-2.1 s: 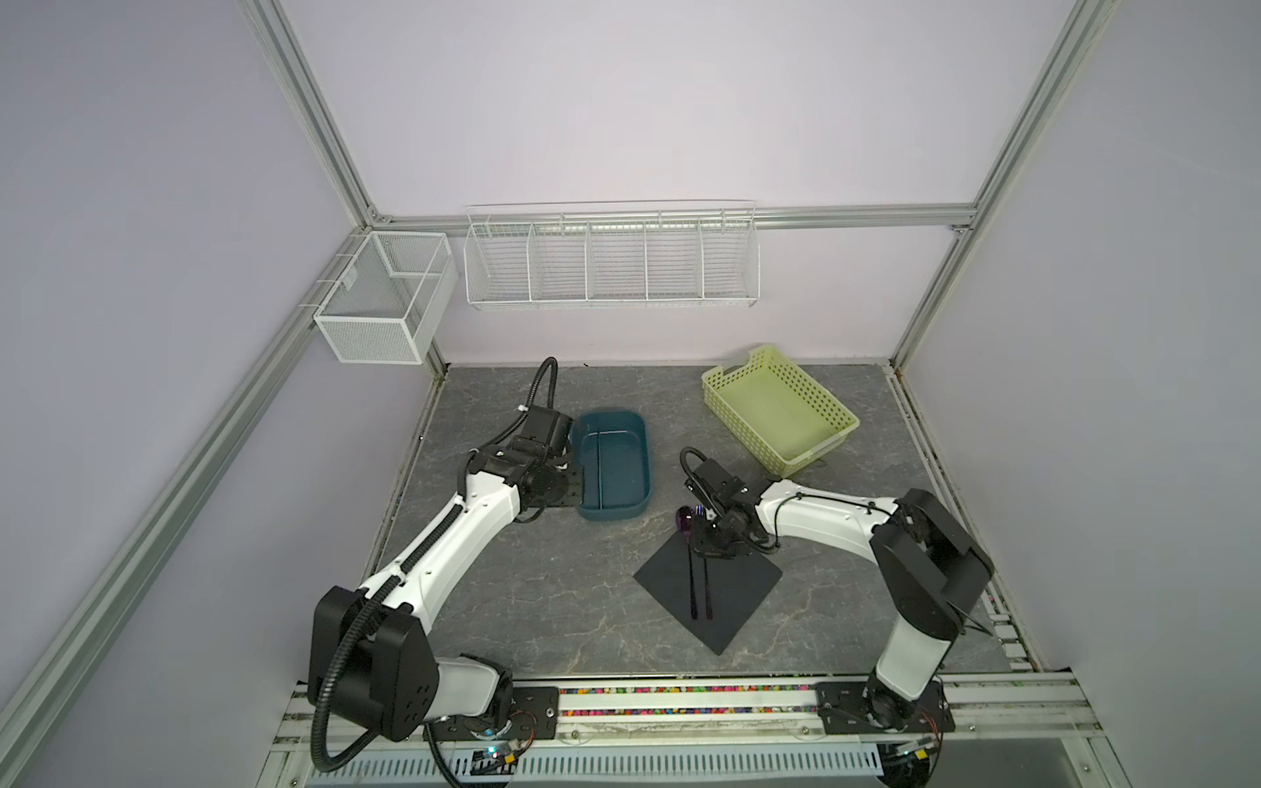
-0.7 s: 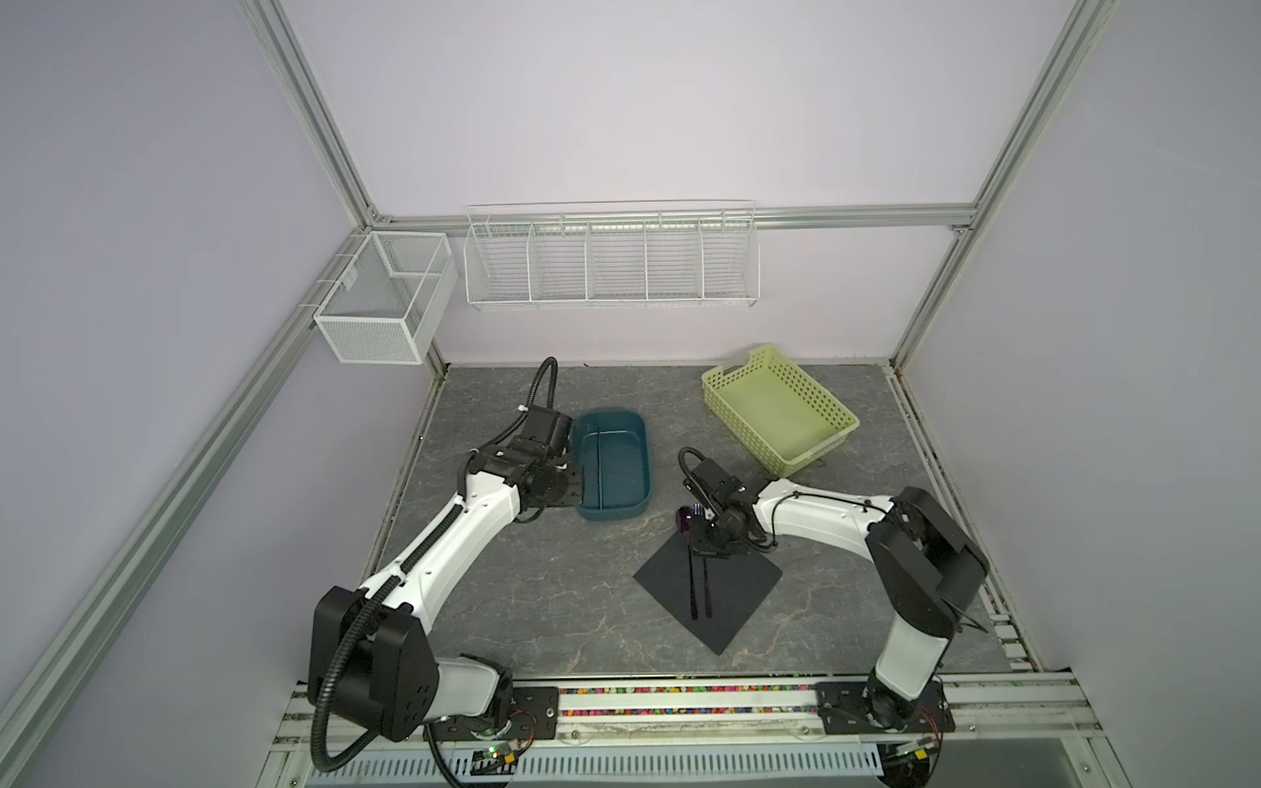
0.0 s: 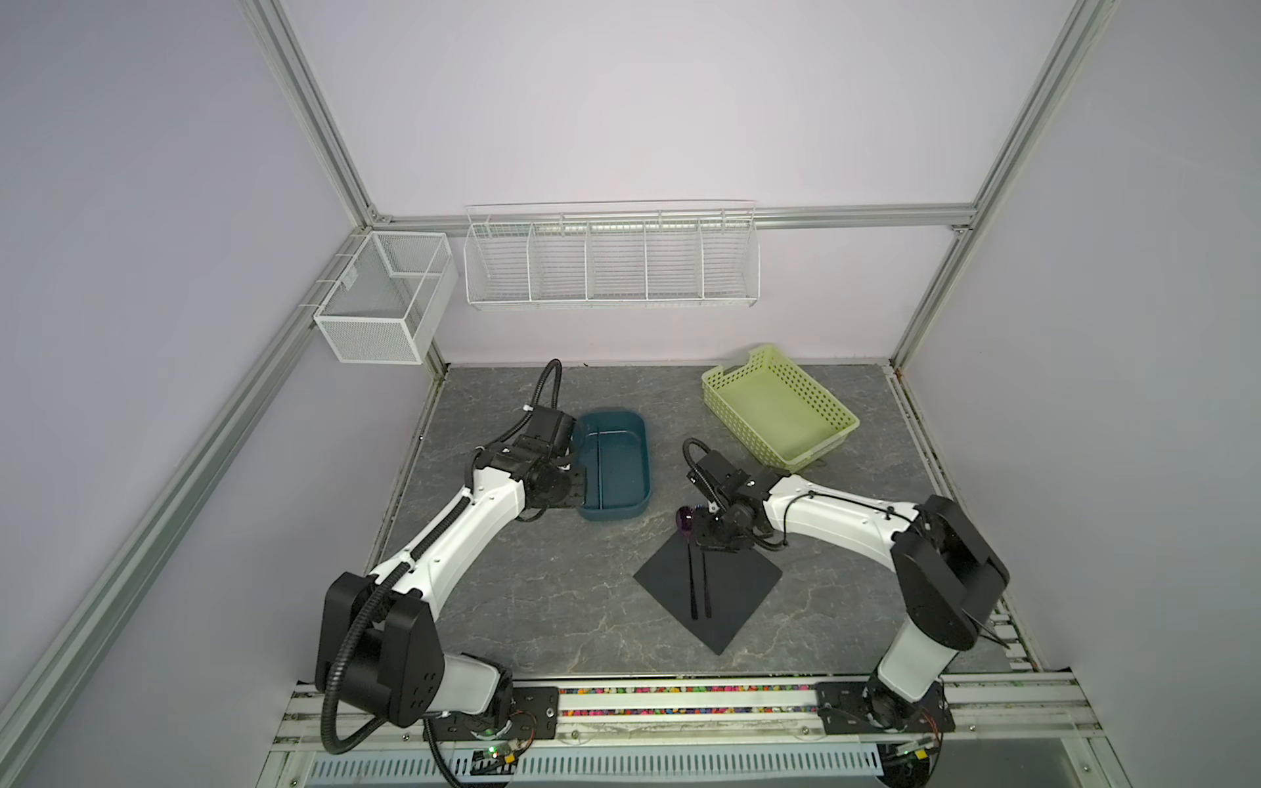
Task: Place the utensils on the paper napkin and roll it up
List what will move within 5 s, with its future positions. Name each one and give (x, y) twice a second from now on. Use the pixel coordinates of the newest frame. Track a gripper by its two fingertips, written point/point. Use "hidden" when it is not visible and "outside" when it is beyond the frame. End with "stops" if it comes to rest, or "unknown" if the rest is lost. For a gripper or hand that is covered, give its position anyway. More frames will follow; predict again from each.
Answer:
iridescent purple knife: (597, 467) hidden hidden (598, 465) (604, 447) (618, 418) (636, 422) (654, 426) (655, 429) (665, 432) (685, 445)
left gripper: (573, 504)/(587, 494) (584, 499)/(601, 494) (593, 495)/(607, 494) (596, 492)/(604, 492) (602, 479)/(608, 477) (616, 458)/(620, 452) (631, 466)/(635, 459) (646, 473)/(650, 465) (646, 480)/(652, 463) (650, 481)/(659, 457) (668, 482)/(667, 462)
right gripper: (707, 546)/(697, 538) (722, 535)/(715, 524) (734, 528)/(728, 515) (741, 528)/(735, 514) (741, 521)/(734, 507) (726, 501)/(716, 487) (691, 477)/(683, 462) (656, 453)/(650, 437) (654, 445)/(649, 436) (662, 446)/(658, 440) (681, 461)/(679, 455)

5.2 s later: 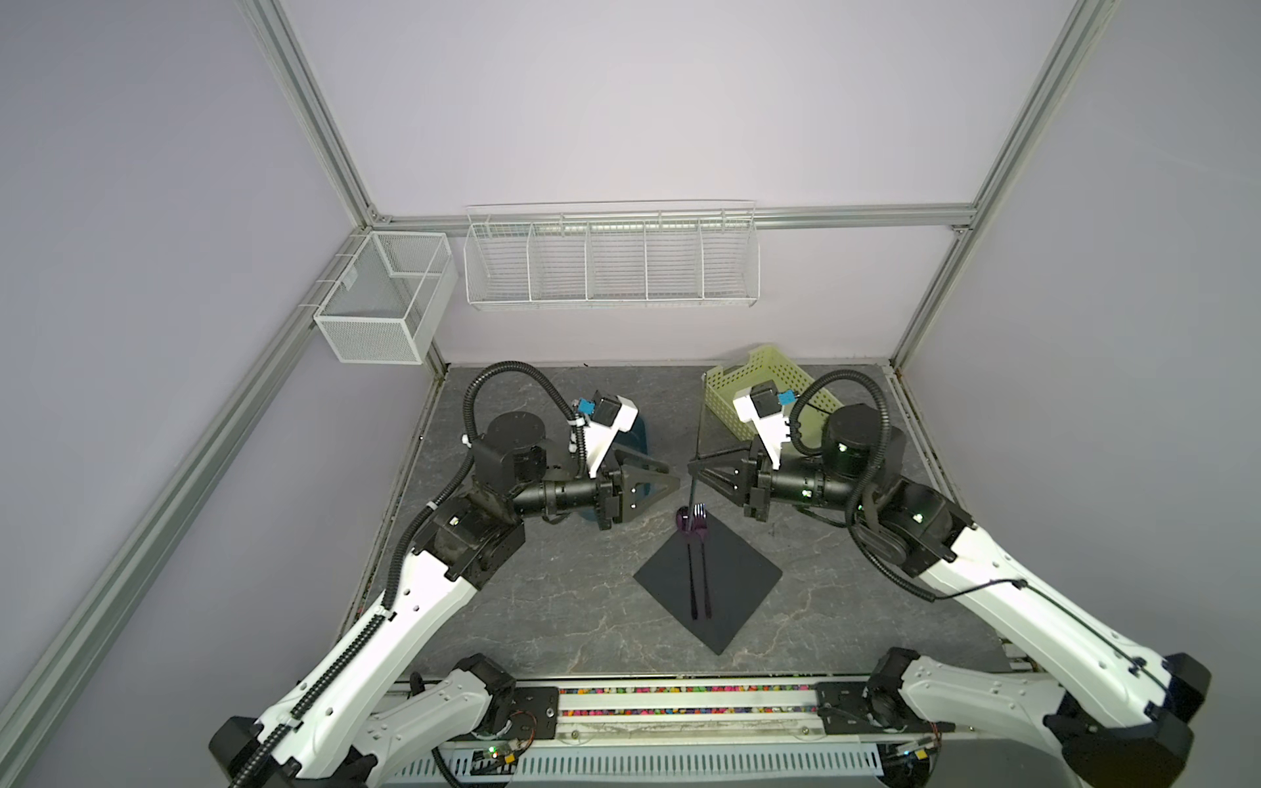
iridescent purple knife: (696, 453) (699, 463) (702, 463) (704, 461) (704, 461) (701, 459) (701, 476) (719, 511) (732, 545) (720, 565) (723, 564)
left gripper: (678, 485)/(670, 467) (703, 510)/(694, 489) (703, 508)/(696, 489) (702, 504)/(700, 493) (700, 501)/(701, 493) (696, 492)/(700, 485) (695, 506)/(702, 502) (714, 538)/(721, 538) (728, 566)/(736, 566) (718, 583)/(726, 583) (720, 582)/(728, 582)
right gripper: (692, 471)/(690, 465) (696, 487)/(694, 479) (696, 489)/(694, 480) (697, 490)/(695, 479) (706, 491)/(707, 470) (754, 468)/(764, 451) (798, 461)/(809, 453) (816, 468)/(826, 463) stops

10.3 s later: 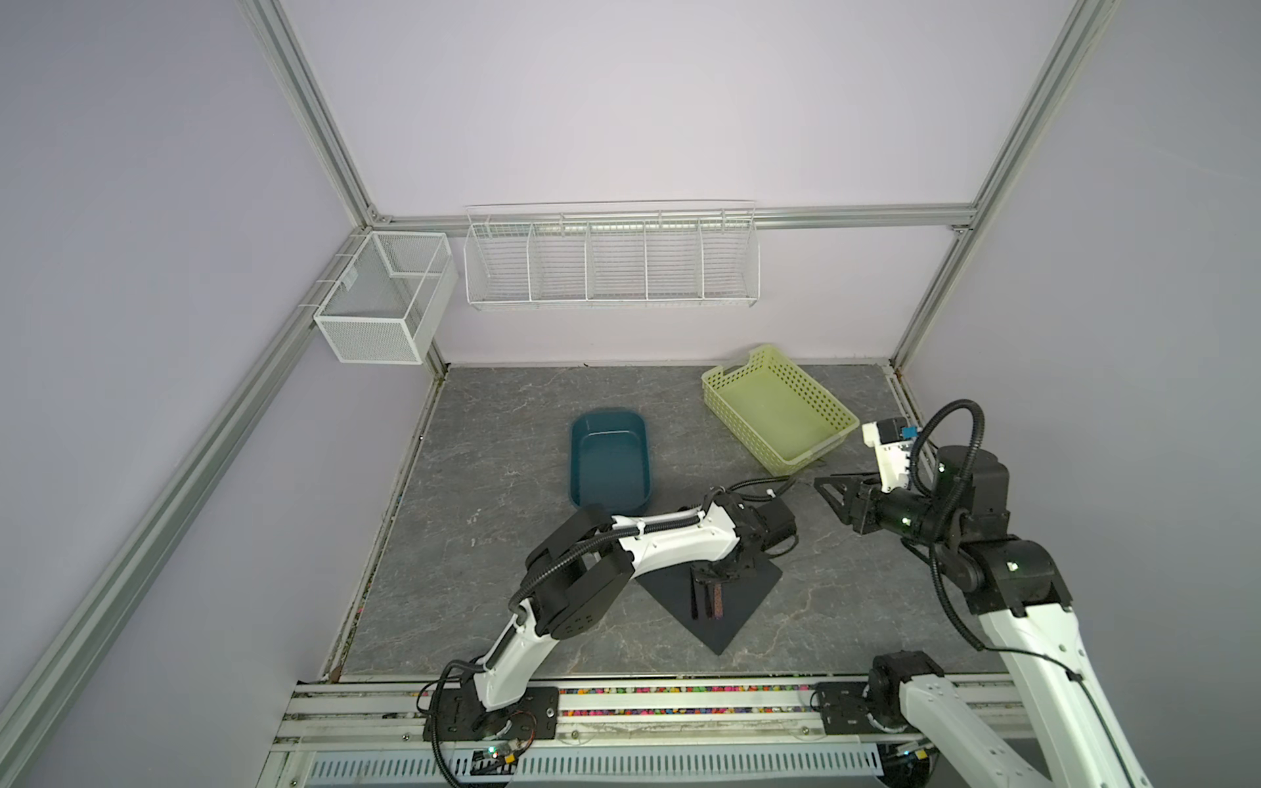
left gripper: (711, 579)/(723, 579) (710, 579)/(725, 579) (707, 555)/(724, 553) (684, 525)/(702, 519) (620, 508)/(638, 498) (578, 512)/(594, 500) (575, 515)/(591, 504) (575, 514)/(591, 502) (576, 514)/(592, 502) (578, 514)/(594, 502) (596, 523)/(611, 512)
right gripper: (814, 483)/(822, 475) (812, 484)/(820, 476) (803, 491)/(812, 483) (777, 507)/(787, 499) (732, 535)/(739, 525) (718, 550)/(717, 537) (715, 550)/(712, 538) (715, 550)/(709, 540) (713, 550)/(707, 540) (712, 548)/(706, 538) (715, 568)/(707, 558)

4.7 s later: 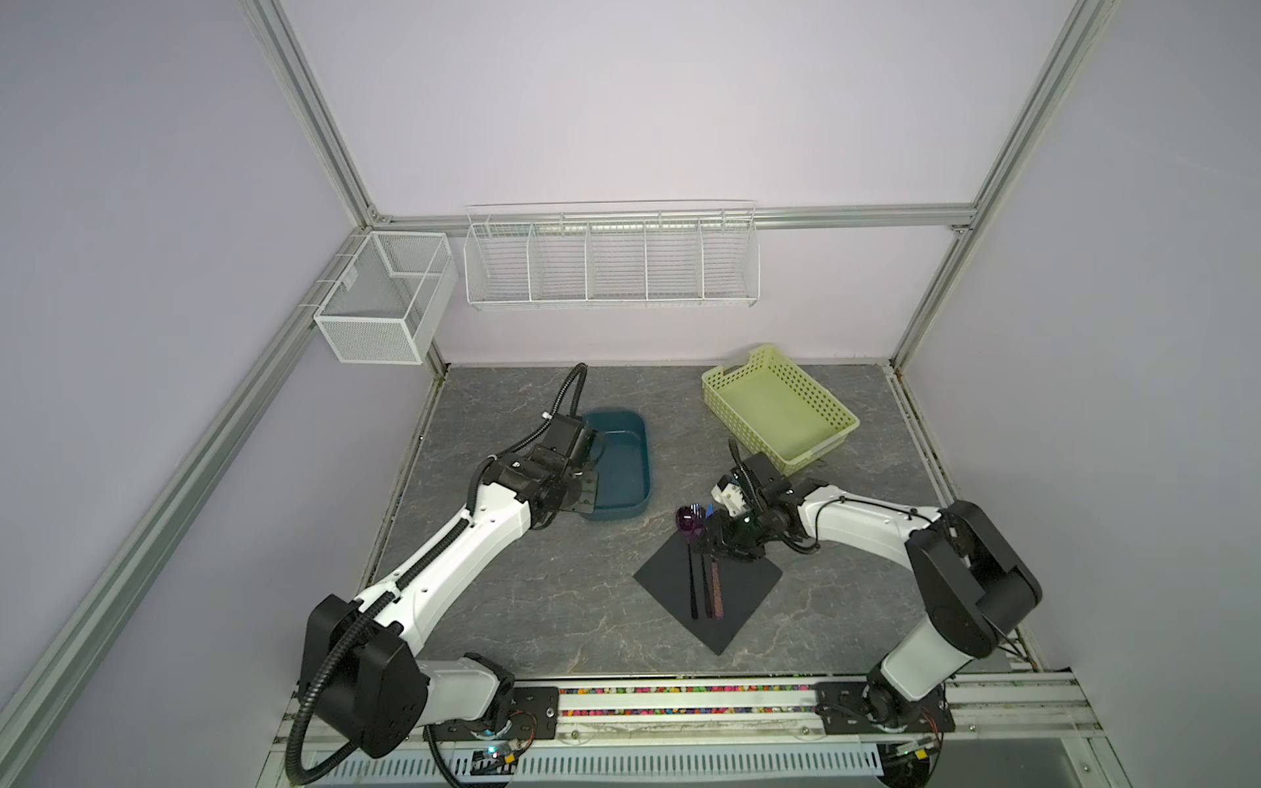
left gripper: (579, 514)/(595, 502) (611, 531)/(625, 520) (618, 535)/(632, 526) (619, 538)/(633, 529) (619, 540)/(633, 530) (619, 540)/(633, 530) (621, 541)/(634, 531) (630, 548)/(643, 538) (651, 580)/(663, 570) (660, 599)/(672, 589) (661, 601)/(673, 591)
right gripper: (711, 546)/(705, 536) (718, 588)/(709, 577) (732, 647)/(722, 634) (728, 668)/(721, 654) (719, 663)/(714, 651) (715, 656)/(711, 647) (715, 648)/(711, 642) (716, 640)/(712, 634) (717, 630)/(713, 624) (716, 621)/(712, 615) (715, 614)/(711, 608)

